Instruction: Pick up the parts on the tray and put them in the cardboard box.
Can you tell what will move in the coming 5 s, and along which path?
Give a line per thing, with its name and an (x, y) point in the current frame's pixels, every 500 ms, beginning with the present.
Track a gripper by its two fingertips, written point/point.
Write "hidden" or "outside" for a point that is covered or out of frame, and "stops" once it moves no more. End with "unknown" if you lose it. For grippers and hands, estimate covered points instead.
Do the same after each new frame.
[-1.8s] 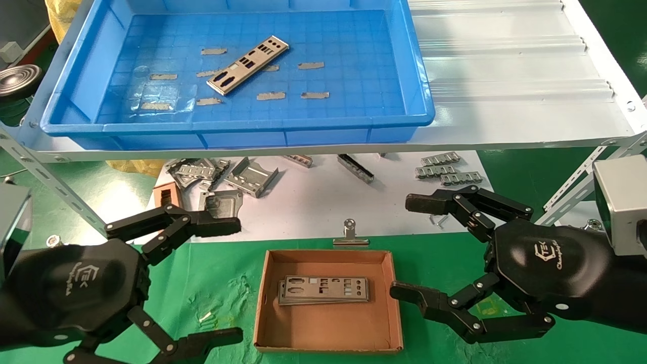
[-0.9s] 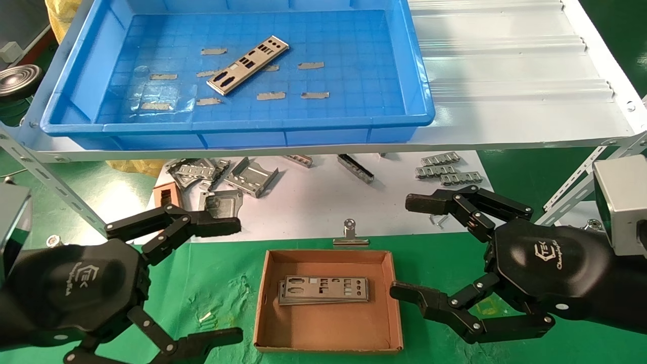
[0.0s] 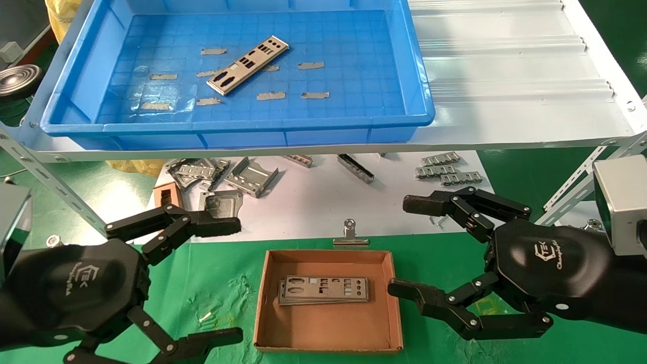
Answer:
metal I/O shield plate: (248, 65) (248, 65) (248, 65) (248, 65) (248, 65) (248, 65) (247, 63) (246, 62) (243, 55) (243, 36) (265, 26)
robot's left gripper: (237, 323)/(235, 234) (237, 323)/(235, 234) (237, 314)/(234, 227) (243, 137)/(221, 90) (255, 64)/(226, 35) (263, 70)/(234, 42) (264, 68)/(234, 44) (262, 63)/(240, 45) (258, 52)/(245, 41) (255, 32)/(243, 22) (280, 24)/(269, 11)
robot's right gripper: (421, 280)/(427, 214) (415, 270)/(420, 220) (410, 253)/(412, 231) (409, 244)/(410, 239) (409, 243)/(410, 240) (409, 244)/(410, 240) (409, 251)/(412, 233) (414, 268)/(419, 221) (421, 279)/(427, 214) stops

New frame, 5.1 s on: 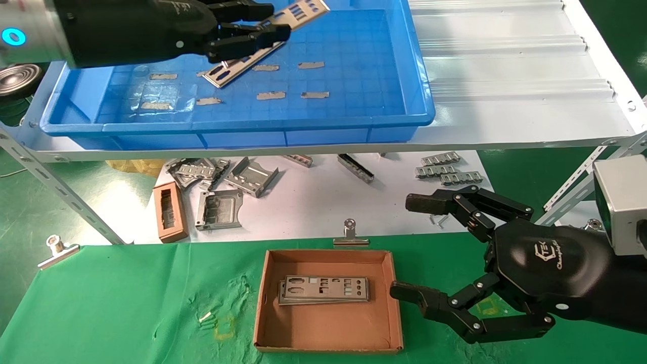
metal I/O shield plate: (275, 29) (295, 108) (319, 267) (324, 289) (320, 290) stops
robot's left gripper: (286, 30)/(276, 15) (293, 114)/(290, 92) (321, 258)/(320, 236) (330, 295)/(330, 276) (328, 301)/(328, 283) (328, 303)/(328, 275) (336, 317)/(330, 269) (331, 316)/(323, 261) (314, 303)/(305, 245) (289, 297)/(281, 233) (259, 305)/(254, 229)

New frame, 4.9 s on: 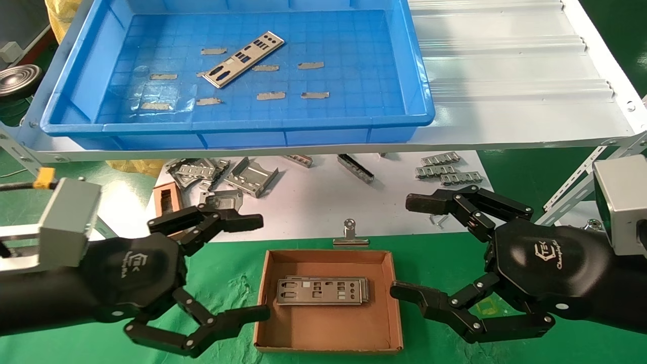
robot's left gripper: (265, 302)/(259, 229) (238, 322)/(236, 234) stops

